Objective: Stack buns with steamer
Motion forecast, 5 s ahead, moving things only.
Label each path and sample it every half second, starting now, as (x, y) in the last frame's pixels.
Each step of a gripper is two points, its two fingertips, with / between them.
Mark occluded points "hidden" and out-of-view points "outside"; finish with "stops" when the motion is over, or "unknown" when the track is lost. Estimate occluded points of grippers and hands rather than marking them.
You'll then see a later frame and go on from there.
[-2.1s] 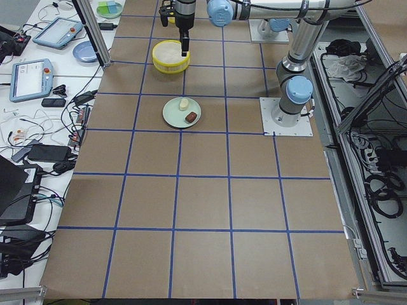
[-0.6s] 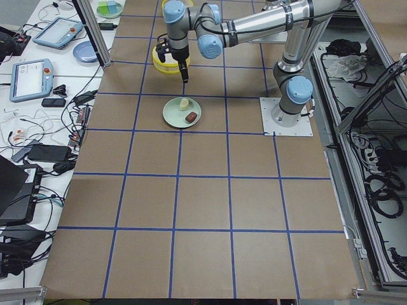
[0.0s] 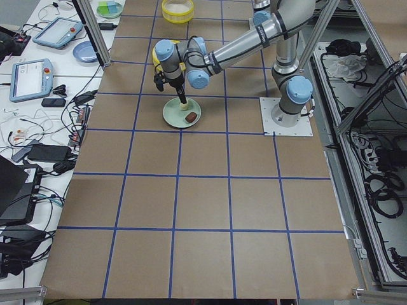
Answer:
pale cream bun: (184, 104) (184, 104) (178, 90) (172, 74) (166, 59) (165, 55) (165, 56) hidden hidden hidden hidden
yellow steamer tier: (177, 10) (177, 10) (177, 9) (177, 8) (176, 7) (175, 6) (174, 6) (172, 8) (170, 14) (168, 23) (167, 32)
robot's left gripper: (185, 103)/(181, 91) (187, 110)/(184, 101) (182, 105)/(181, 103) (169, 80)/(168, 78) (169, 56)/(168, 55) (174, 55)/(172, 52) (177, 58)/(168, 47) (173, 57)/(165, 44) (170, 82)/(165, 69) (184, 106)/(182, 94) (188, 117)/(188, 105)
robot's right gripper: outside (178, 1)/outside (179, 4)/(178, 0) (178, 4)/(178, 3) (176, 1)/(176, 0) outside outside (173, 0)/outside (170, 11)/(170, 10) (171, 13)/(171, 13) (171, 24)/(171, 23)

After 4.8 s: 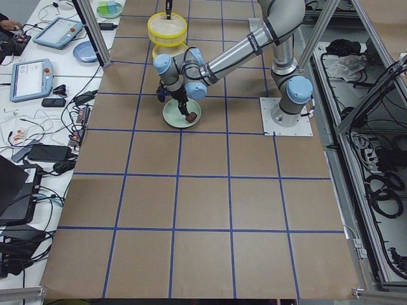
brown bun: (191, 117) (191, 117) (189, 116) (186, 115) (182, 110) (176, 96) (170, 82) (166, 69) (165, 58) (163, 49) (162, 49)
yellow steamer tier: (167, 29) (166, 38) (166, 41) (166, 43) (166, 45) (168, 46) stops
robot's left gripper: (188, 115)/(187, 102) (188, 120)/(189, 107) (190, 123)/(190, 111) (188, 120)/(189, 116) (177, 114)/(177, 112) (171, 101)/(170, 100) (166, 84)/(166, 82) (166, 73)/(165, 72) (164, 64)/(163, 62) (162, 48)/(162, 46) (165, 43)/(164, 41)
robot's right gripper: (170, 20)/(170, 19) (170, 29)/(171, 29) (170, 35)/(170, 34) (171, 35)/(171, 34) (172, 36)/(172, 35) (173, 37)/(173, 36) (175, 37)/(175, 37) (176, 39)/(177, 37) (172, 37)/(175, 28) (167, 16)/(169, 7) outside

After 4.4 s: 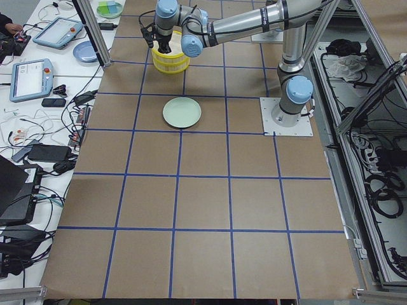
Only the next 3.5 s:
robot's left gripper: (162, 52)/(161, 50) (164, 42)/(164, 41) (167, 46)/(164, 40) (166, 48)/(160, 32) (169, 61)/(168, 48) (181, 62)/(179, 49) stops
robot's right gripper: (166, 22)/(169, 13) outside outside outside outside outside outside outside

